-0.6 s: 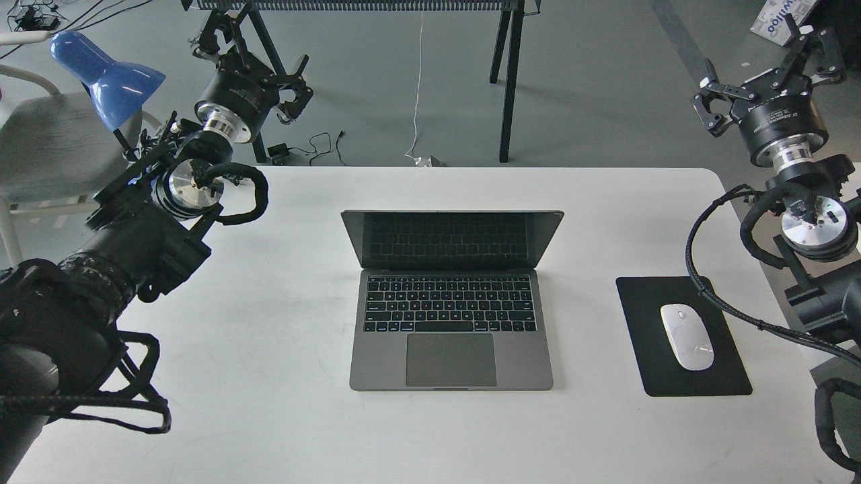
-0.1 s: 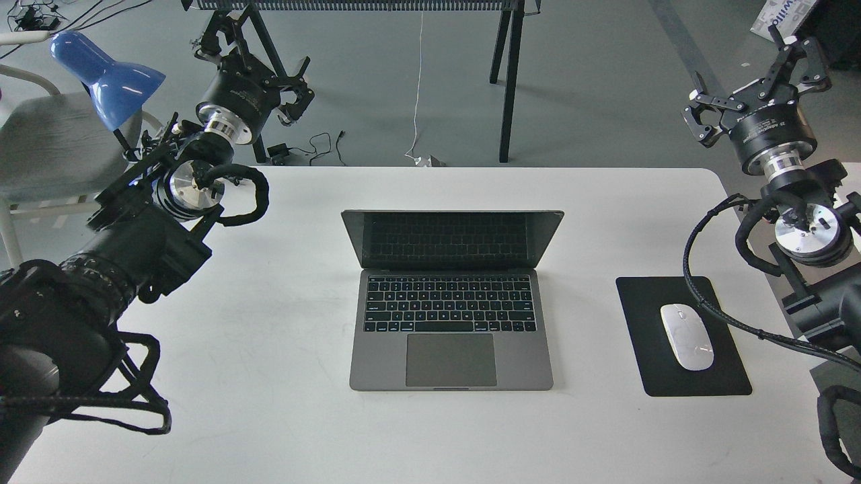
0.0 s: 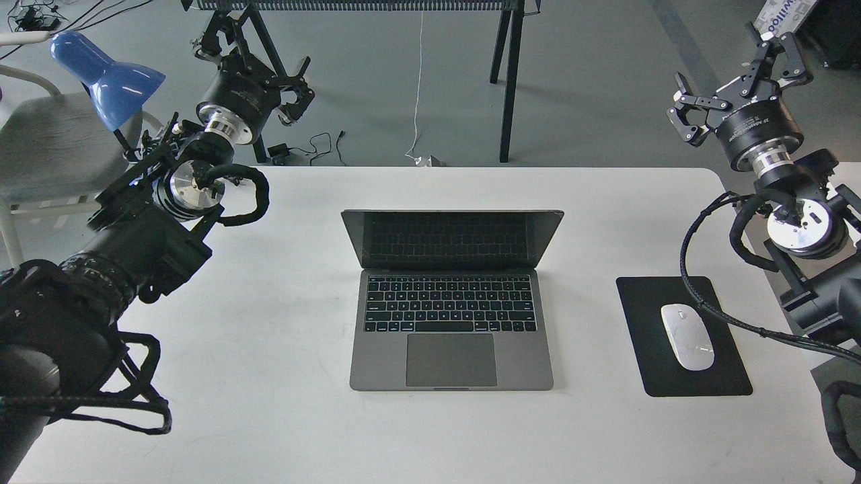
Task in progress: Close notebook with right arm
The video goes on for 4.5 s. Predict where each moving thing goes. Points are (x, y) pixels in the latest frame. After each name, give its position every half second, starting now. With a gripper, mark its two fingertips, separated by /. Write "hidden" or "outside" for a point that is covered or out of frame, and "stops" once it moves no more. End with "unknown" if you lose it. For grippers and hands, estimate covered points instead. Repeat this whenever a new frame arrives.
grey laptop: (452, 298) (452, 304) (452, 310) (452, 324) stops
robot's right gripper: (750, 13)/(683, 64) (601, 37)/(575, 101) (516, 114)/(510, 173) (518, 177)/(519, 234) (514, 241)/(521, 293) (507, 287)/(515, 337) (506, 302)/(516, 352) (509, 282)/(516, 333) (612, 96)/(586, 156) outside/(698, 48)

